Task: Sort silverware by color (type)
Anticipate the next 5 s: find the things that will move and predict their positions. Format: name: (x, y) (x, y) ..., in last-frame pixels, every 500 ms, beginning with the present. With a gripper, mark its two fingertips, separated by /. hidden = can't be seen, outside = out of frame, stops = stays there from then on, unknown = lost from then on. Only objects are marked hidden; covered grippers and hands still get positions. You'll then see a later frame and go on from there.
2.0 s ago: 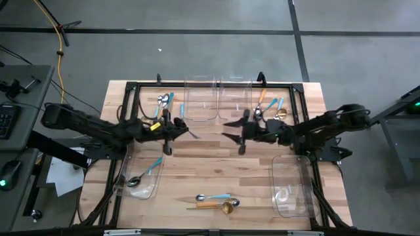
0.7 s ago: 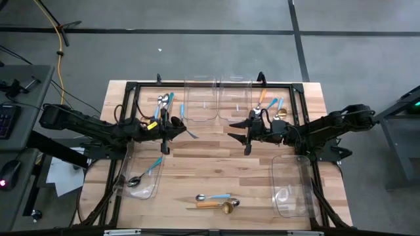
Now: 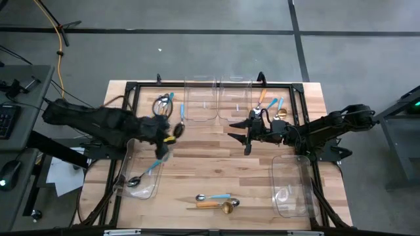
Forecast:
teal-handled dark spoon: (172, 143) (150, 156) (144, 176) (145, 177) stops
robot's left gripper: (175, 140)/(175, 140) (148, 156)/(148, 156) (144, 173)/(144, 173) (147, 172)/(147, 172) (147, 172)/(147, 172) (147, 171)/(147, 171) (147, 171)/(147, 172) (146, 171)/(148, 173) (145, 174)/(148, 177) (165, 126)/(166, 132) (185, 125)/(186, 130)

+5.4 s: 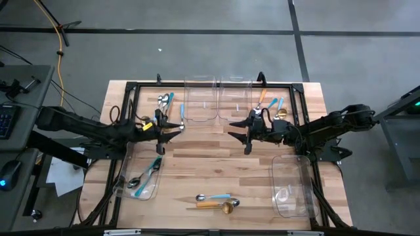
robot's right gripper: (228, 132)/(229, 124) (228, 131)/(229, 124) (228, 132)/(229, 124) (232, 108)/(236, 103) (261, 85)/(268, 82) (266, 107)/(273, 106) (264, 111)/(271, 112) (265, 110)/(270, 112) (264, 110)/(270, 112) (266, 110)/(269, 112) (268, 110)/(268, 110)

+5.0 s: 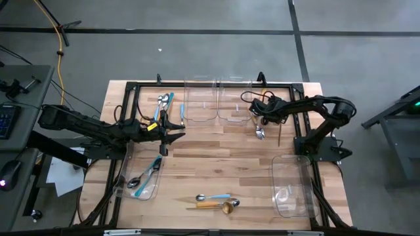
teal-handled dark spoon: (266, 109) (267, 99) (265, 94) (249, 107) (233, 121) (229, 123) (228, 128) (228, 129) (212, 132) (210, 136) (210, 136)
robot's left gripper: (185, 128)/(186, 133) (185, 128)/(186, 133) (185, 127)/(186, 132) (185, 126)/(186, 131) (186, 126)/(186, 131) (194, 127)/(194, 132) (195, 126)/(195, 132) (195, 125)/(195, 131) (202, 128)/(202, 133) (205, 129)/(206, 135) (209, 133)/(209, 138)
robot's right gripper: (268, 110)/(268, 110) (269, 105)/(269, 105) (266, 89)/(266, 89) (249, 101)/(249, 101) (230, 123)/(230, 123) (227, 123)/(227, 123) (227, 127)/(227, 127) (225, 128)/(225, 128) (210, 132)/(210, 132) stops

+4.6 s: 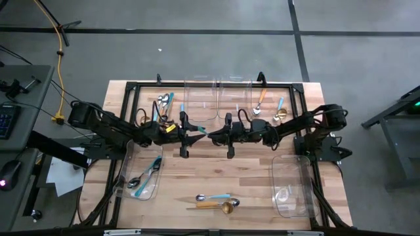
teal-handled dark spoon: (210, 136) (210, 136) (210, 136) (209, 137) (200, 133) (189, 128) (184, 130) (177, 140) (149, 160) (142, 174) (144, 174)
robot's left gripper: (205, 129)/(206, 135) (211, 134)/(211, 139) (211, 134)/(211, 137) (211, 135)/(211, 135) (200, 130)/(200, 130) (184, 123)/(184, 124) (185, 124)/(185, 124) (183, 135)/(183, 135) (151, 154)/(151, 154) (144, 168)/(145, 168) (147, 169)/(147, 169)
robot's right gripper: (208, 135)/(208, 135) (208, 135)/(208, 135) (208, 136)/(208, 135) (208, 135)/(208, 134) (228, 125)/(229, 118) (237, 125)/(238, 118) stops

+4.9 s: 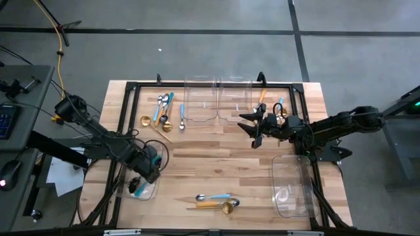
robot's left gripper: (146, 169)/(147, 169) (147, 167)/(147, 168) (146, 167)/(147, 168) (147, 167)/(150, 170) (147, 167)/(151, 171) (171, 135)/(172, 141) (186, 123)/(187, 130) (183, 120)/(184, 126) (183, 119)/(184, 126) (183, 117)/(184, 123) (170, 98)/(174, 101)

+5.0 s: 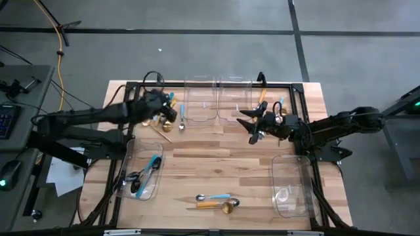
teal-handled dark spoon: (167, 108) (167, 108) (167, 108) (167, 108) (167, 108) (168, 105) (169, 101) (172, 96) (180, 98) (184, 117) (190, 121)
robot's left gripper: (170, 98)/(174, 101) (164, 105)/(169, 107) (164, 110)/(169, 112) (163, 107)/(168, 109) (165, 109)/(168, 110) (166, 110)/(167, 110) (167, 110)/(167, 110) (168, 96)/(168, 96) (182, 104)/(182, 104) (185, 120)/(185, 120) (191, 122)/(191, 122)

